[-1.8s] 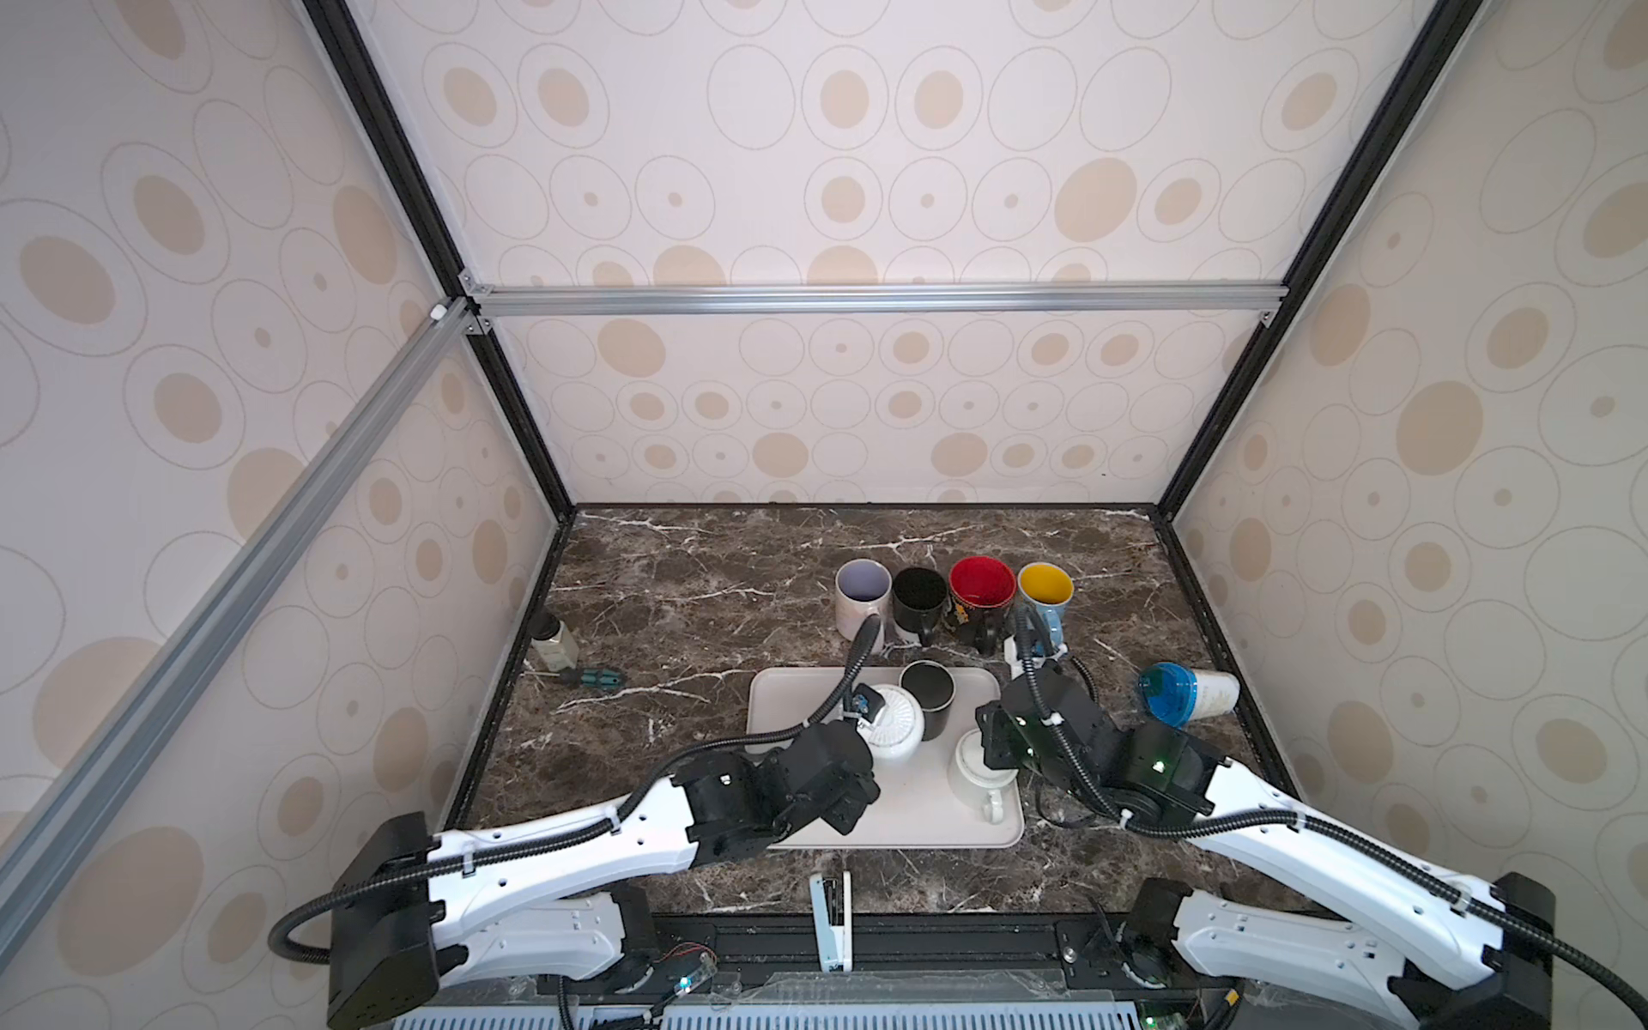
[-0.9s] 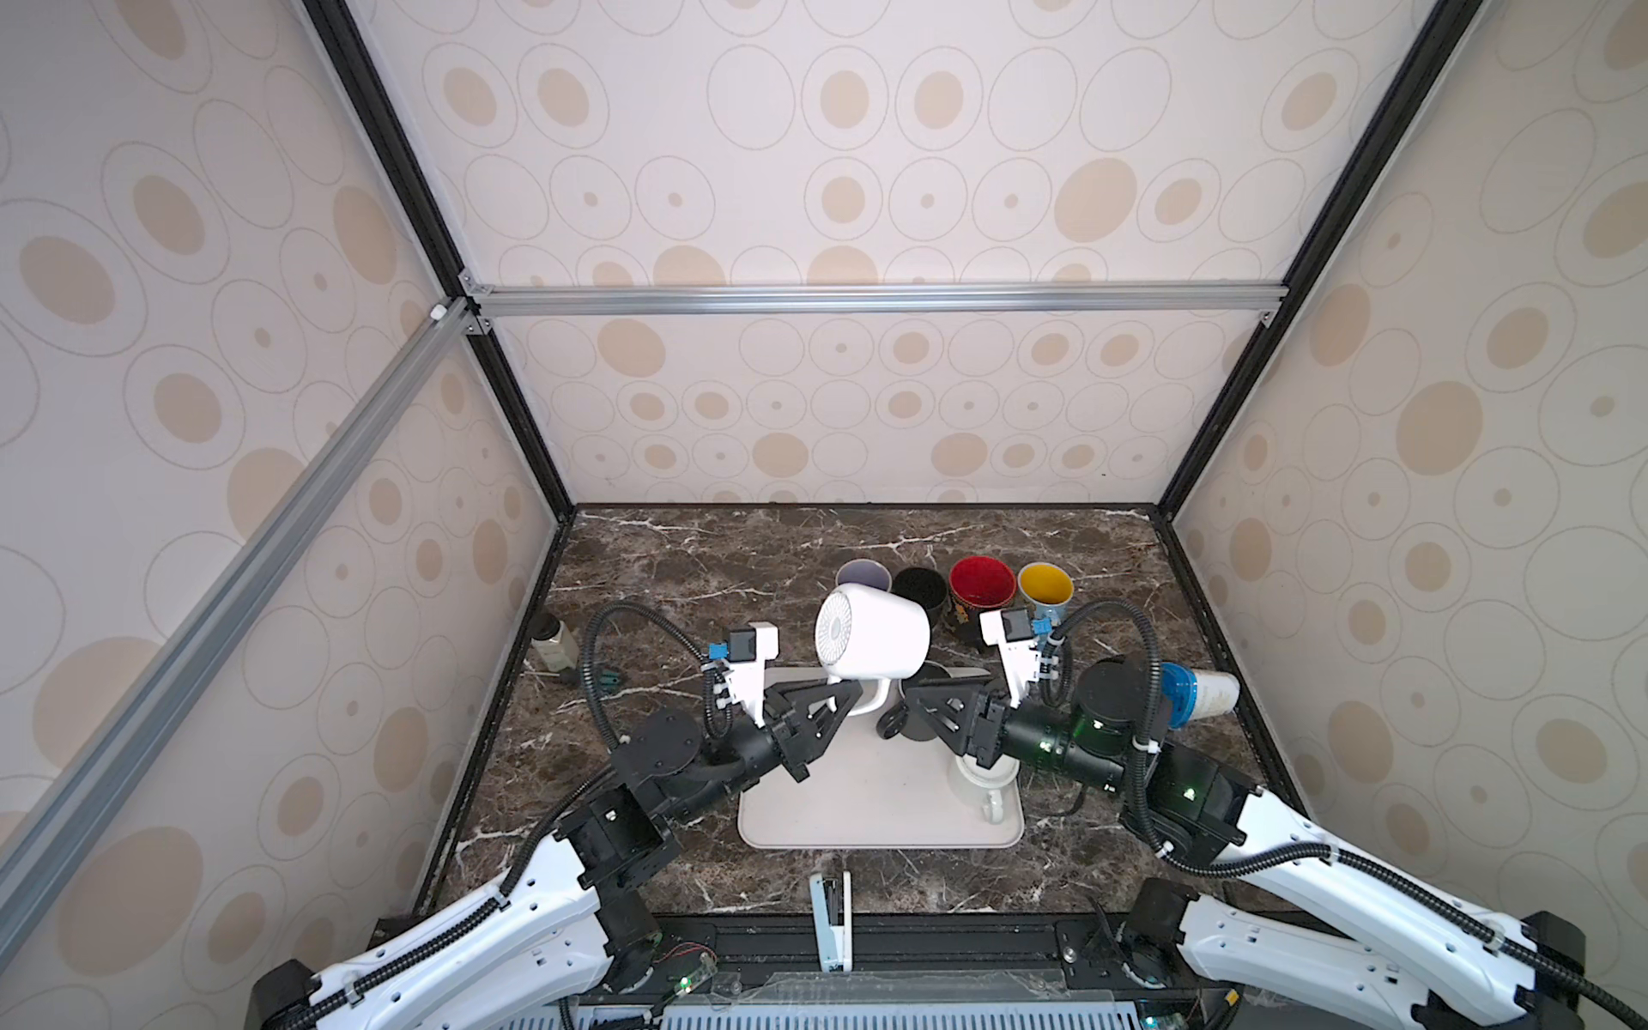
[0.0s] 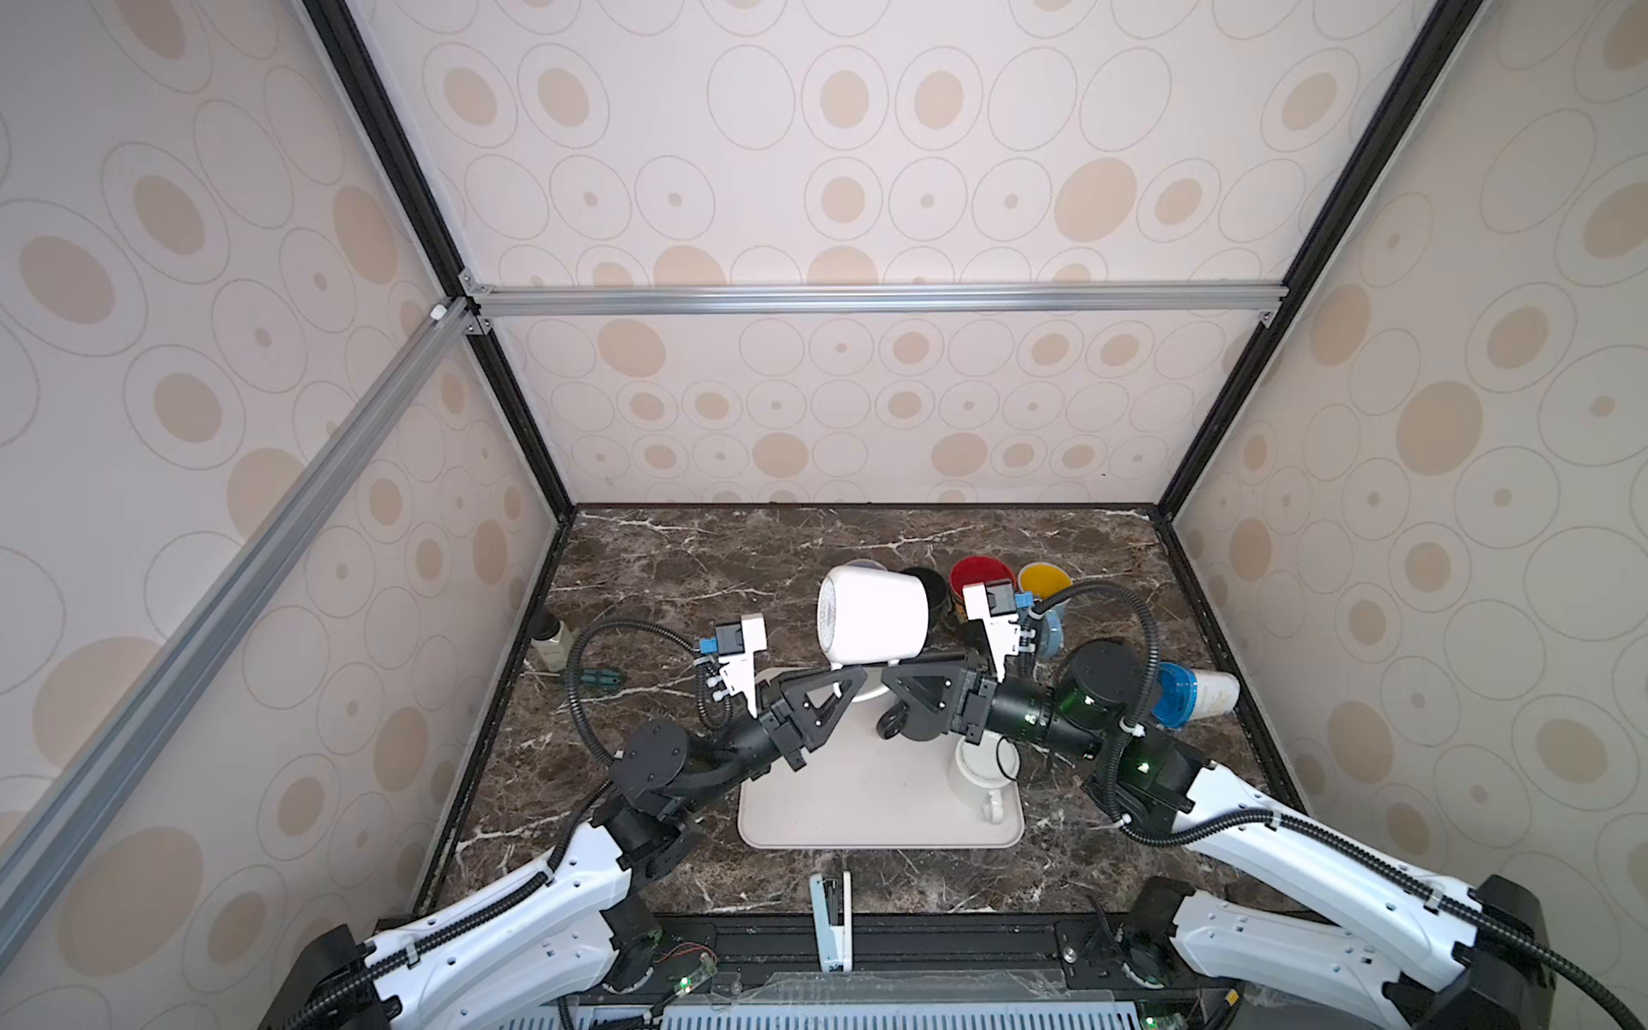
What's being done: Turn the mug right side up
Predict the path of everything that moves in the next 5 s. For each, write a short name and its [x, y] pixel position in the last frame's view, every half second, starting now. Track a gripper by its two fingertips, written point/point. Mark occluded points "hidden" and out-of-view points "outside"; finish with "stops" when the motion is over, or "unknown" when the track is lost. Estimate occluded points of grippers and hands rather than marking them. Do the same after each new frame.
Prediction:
plain white mug: [873, 618] [863, 610] [858, 605] [859, 596] [853, 585] [835, 572] [816, 559] [803, 573] [801, 590] [801, 600] hidden
left gripper: [860, 669]/[865, 677] [857, 664]/[863, 672] [853, 660]/[858, 667] [841, 663]/[852, 673] [809, 672]/[828, 679] [805, 698]/[826, 703] [801, 724]/[824, 726] [797, 722]/[820, 725] stops
right gripper: [881, 675]/[888, 662] [868, 662]/[873, 654] [858, 657]/[863, 649] [857, 648]/[862, 640] [853, 631]/[859, 624] [836, 613]/[844, 607] [819, 595]/[829, 590] [801, 606]/[811, 603] [801, 620]/[812, 617] stops

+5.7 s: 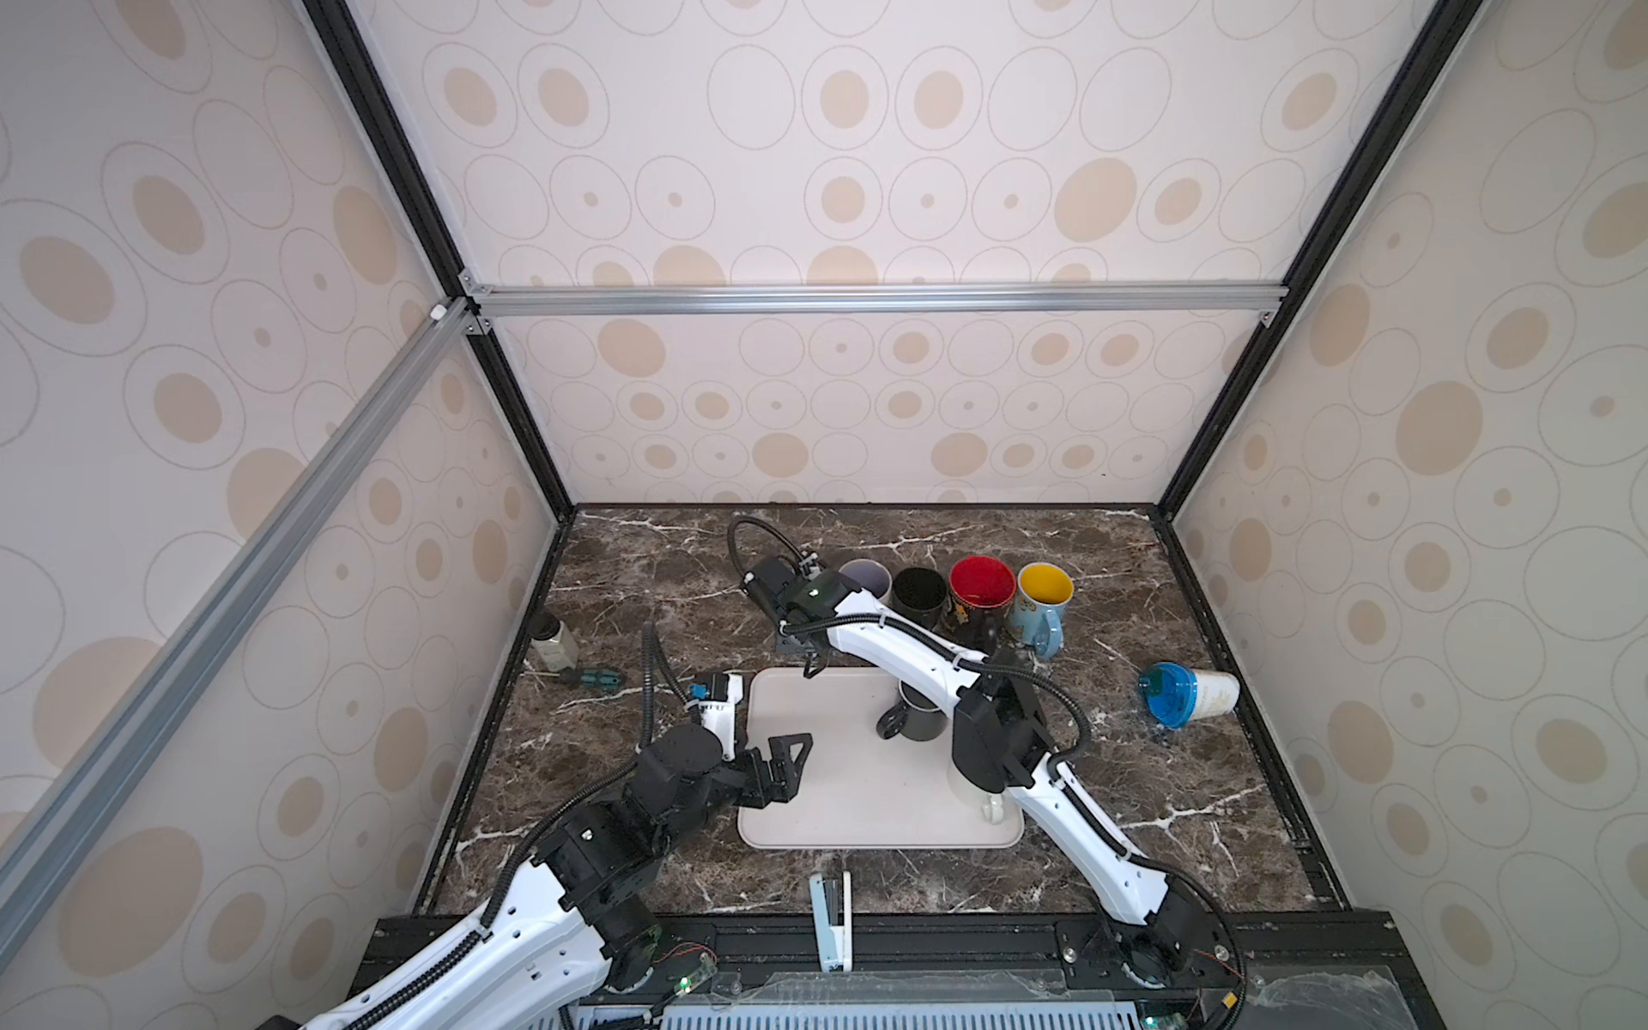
left gripper: [791, 734]/[811, 736] [788, 732]/[809, 734] [784, 728]/[805, 730] [793, 721]/[814, 723] [809, 713]/[829, 713] [816, 711]/[839, 711] [824, 716]/[847, 719] stops
right gripper: [803, 633]/[816, 631] [799, 638]/[823, 633] [804, 619]/[829, 613] [885, 668]/[909, 660] [1004, 754]/[1025, 742] [991, 796]/[1017, 788] [980, 809]/[1006, 803] [974, 811]/[999, 806] stops

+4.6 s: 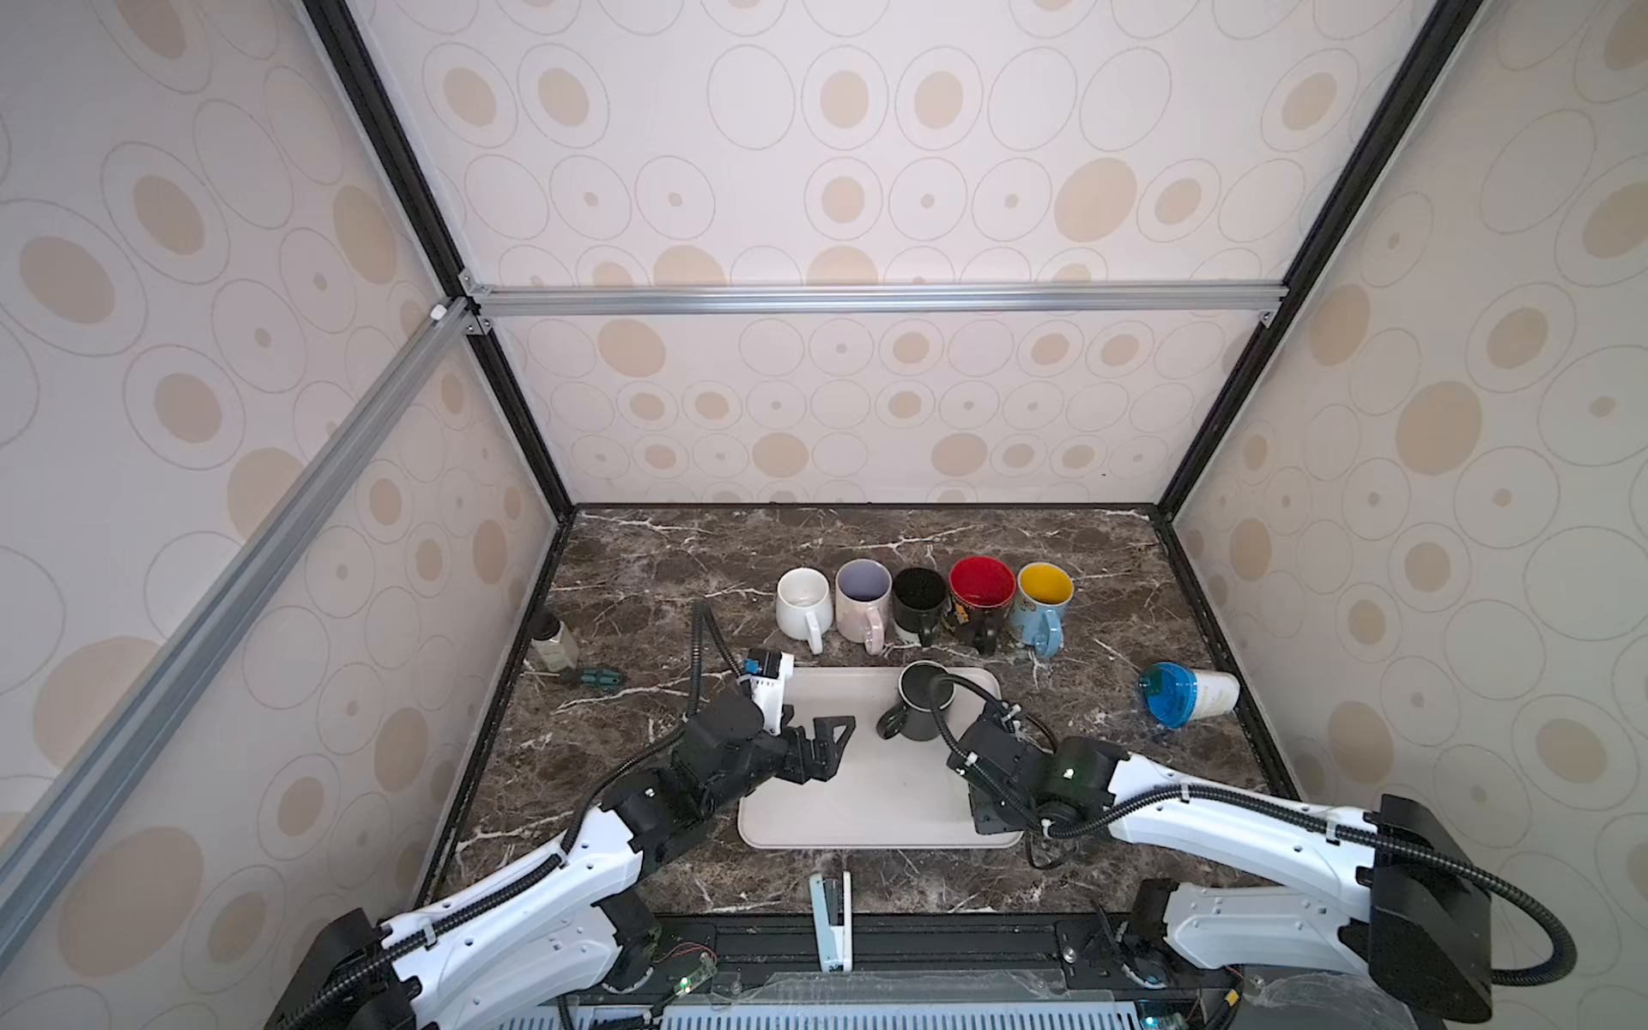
white mug with red interior: hidden hidden [958, 765] [937, 727] [909, 684] [880, 650] [853, 628] [823, 629] [808, 634] stops
left gripper: [834, 716]/[855, 718] [834, 717]/[856, 720] [834, 718]/[857, 721] [819, 708]/[856, 717] [807, 696]/[854, 711] [809, 686]/[836, 702] [804, 678]/[815, 689] stops
right gripper: [981, 814]/[991, 811] [974, 810]/[984, 808] [967, 807]/[977, 804] [944, 769]/[953, 763] [913, 726]/[921, 719] [885, 694]/[891, 686] [862, 673]/[868, 666] [837, 676]/[842, 668] [826, 679]/[831, 671] stops

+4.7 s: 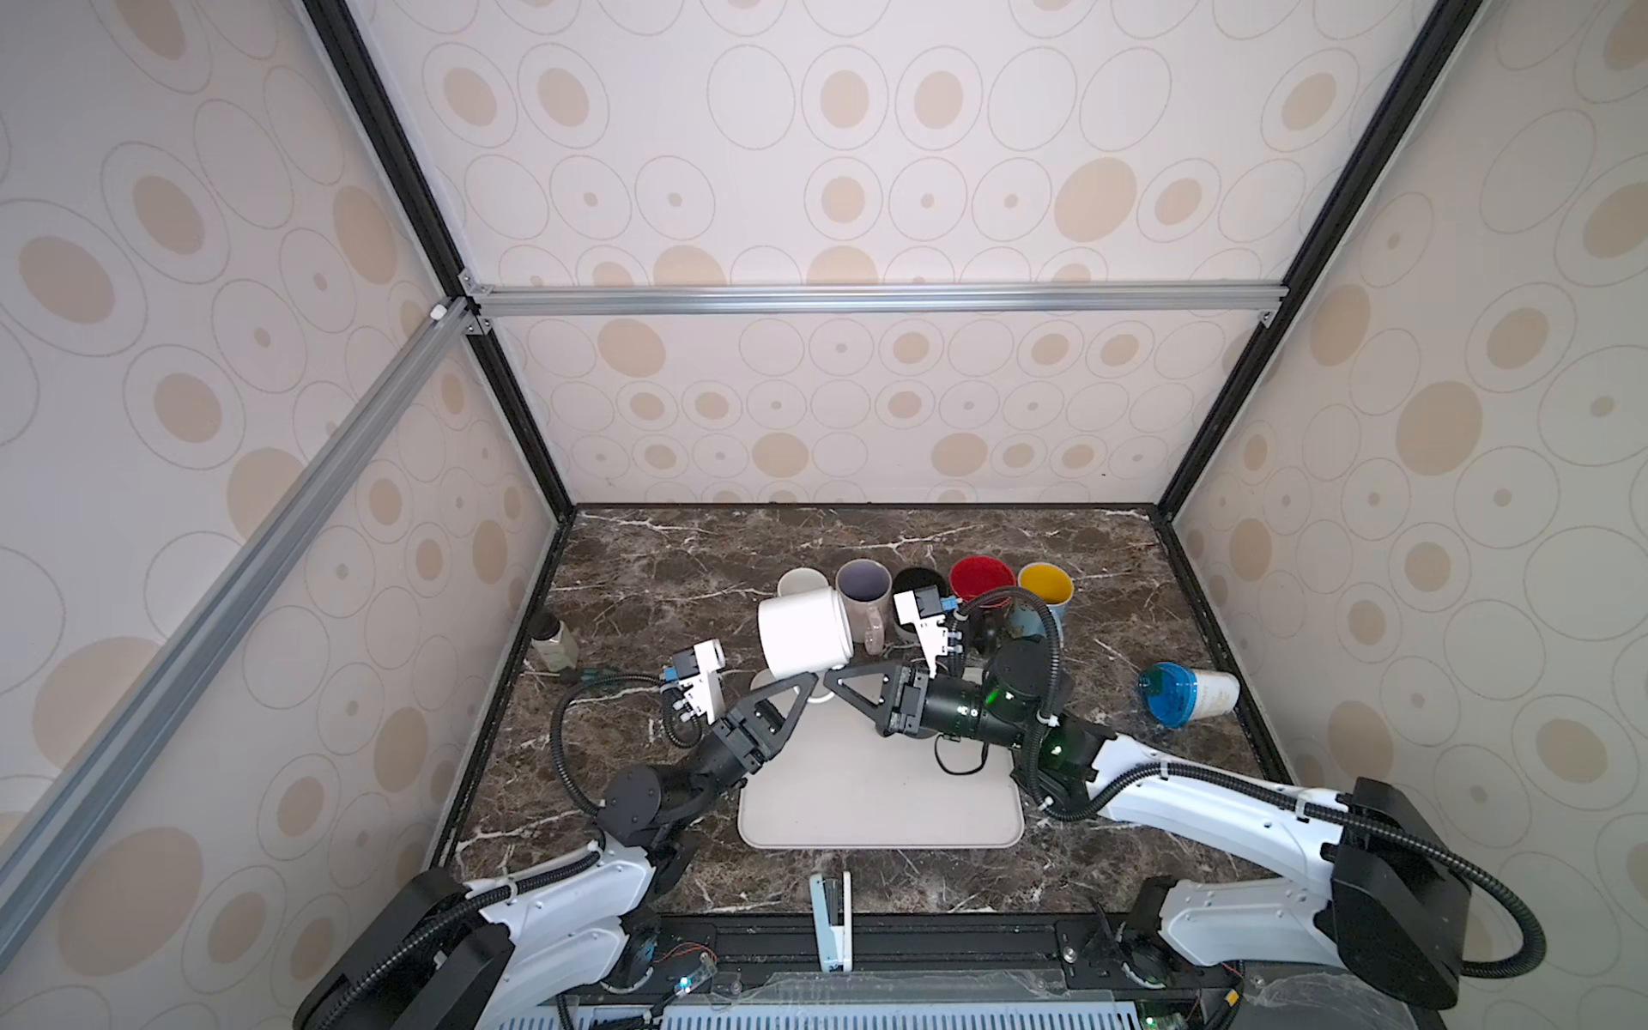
white mug with red interior: [803, 633] [798, 639] [787, 624] [768, 591] [744, 546] [744, 569] [744, 587] [744, 595] [747, 603] stops
left gripper: [811, 672]/[816, 680] [814, 675]/[819, 682] [797, 664]/[804, 669] [776, 631]/[785, 636] [752, 585]/[762, 590] [746, 603]/[756, 607] [742, 618]/[752, 621] [744, 626]/[754, 628] [747, 631]/[757, 633] stops
right gripper: [821, 680]/[827, 672] [816, 682]/[821, 675] [811, 697]/[821, 682] [836, 703]/[851, 687] [881, 703]/[901, 690] [912, 706]/[933, 693] [937, 710]/[958, 695] stops

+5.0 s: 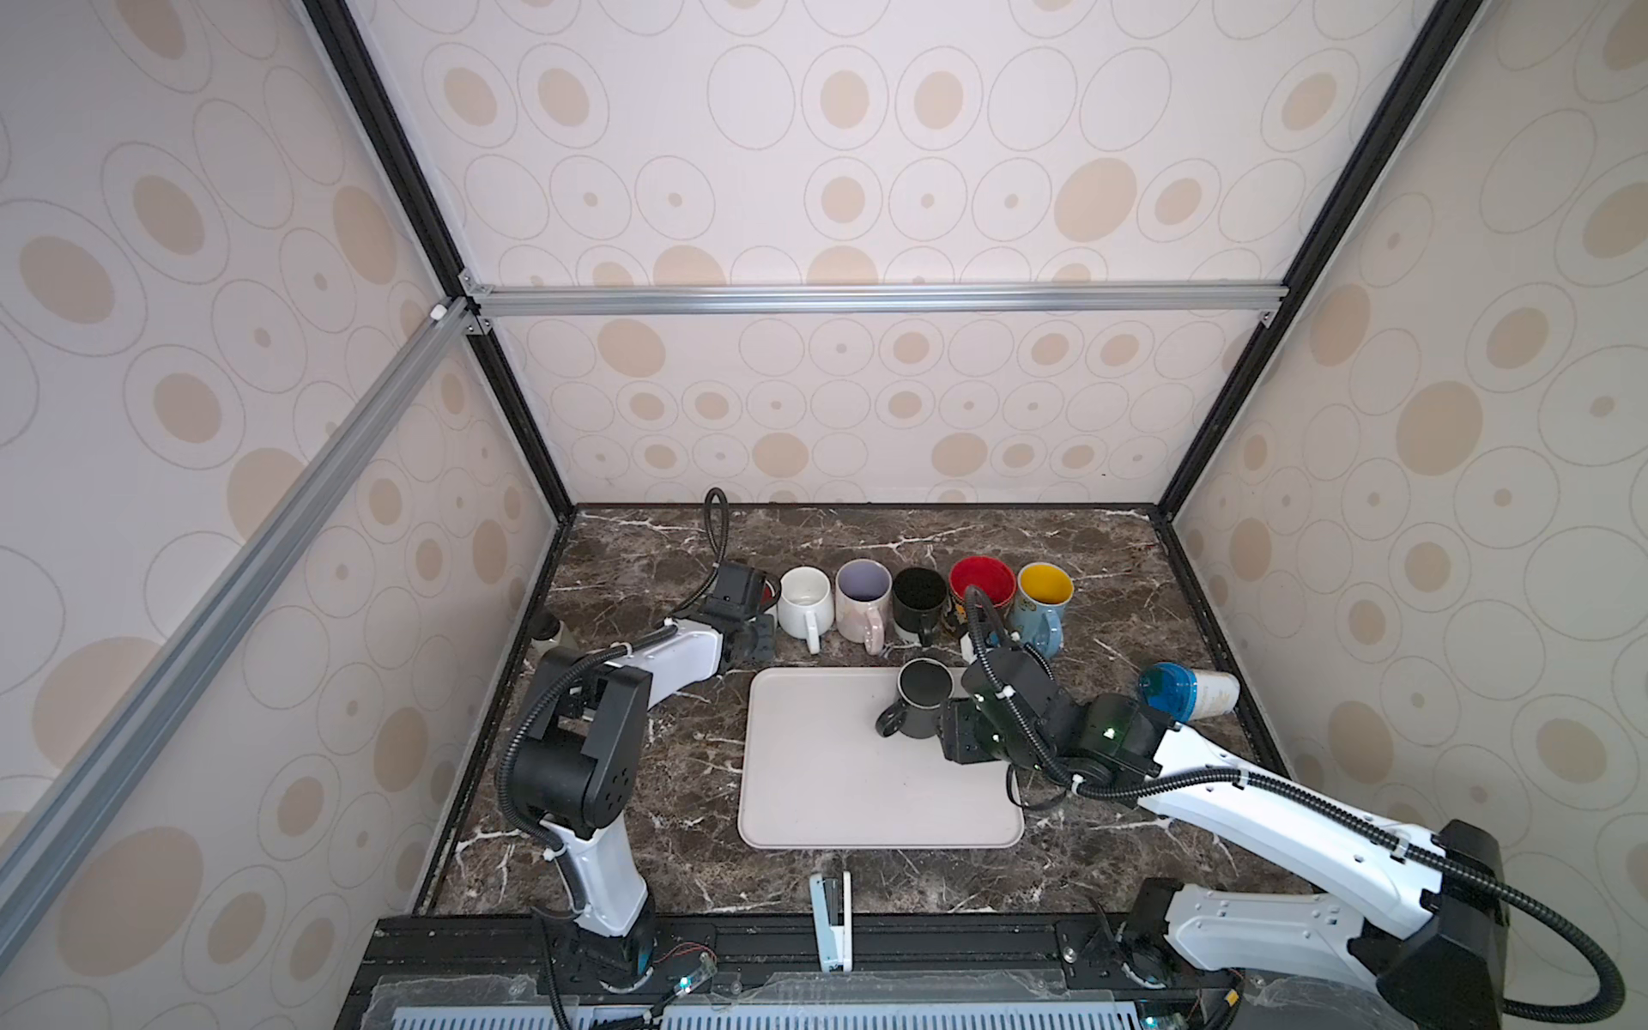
left gripper: [747, 636]/[765, 639] [744, 631]/[770, 636] [756, 645]/[781, 649] [768, 659]/[792, 662] [776, 668]/[799, 671] stops
right gripper: [935, 718]/[955, 703] [935, 718]/[955, 703] [912, 723]/[932, 708] [889, 728]/[908, 713] [881, 732]/[899, 719] [893, 734]/[913, 725] [906, 735]/[927, 732] stops

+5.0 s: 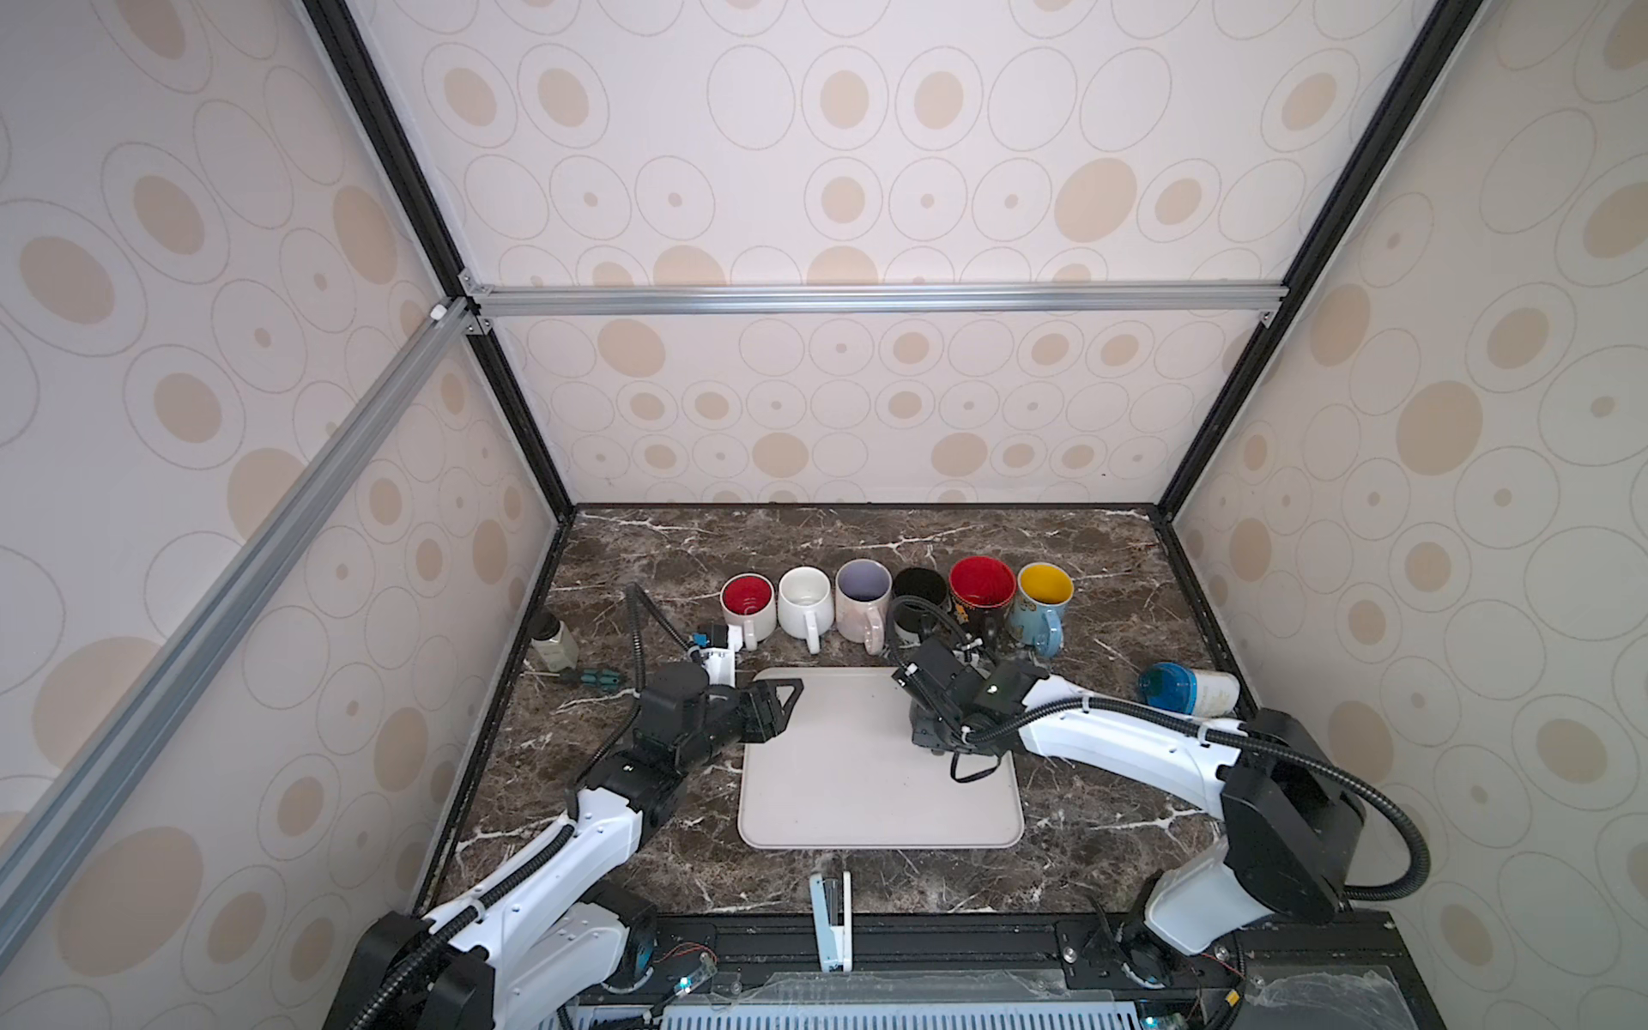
dark gray mug: hidden [927, 641] [907, 618] [863, 604] [826, 611] [803, 621] [803, 617] [802, 606] [776, 552] [692, 496] [667, 546]
left gripper: [785, 677]/[803, 682] [787, 679]/[814, 681] [799, 667]/[816, 674] [811, 659]/[819, 669] [811, 659]/[819, 669] [814, 654]/[819, 664] [817, 653]/[822, 661] [816, 643]/[821, 650] [786, 591]/[792, 598] [707, 537]/[717, 541] [672, 582]/[682, 585]
right gripper: [917, 731]/[927, 729] [924, 698]/[933, 692] [910, 663]/[916, 656] [874, 652]/[879, 644] [842, 655]/[847, 648] [824, 664]/[829, 657] [825, 663]/[831, 653] [833, 667]/[840, 649] [852, 671]/[869, 653] [873, 686]/[898, 671] [883, 693]/[906, 677]

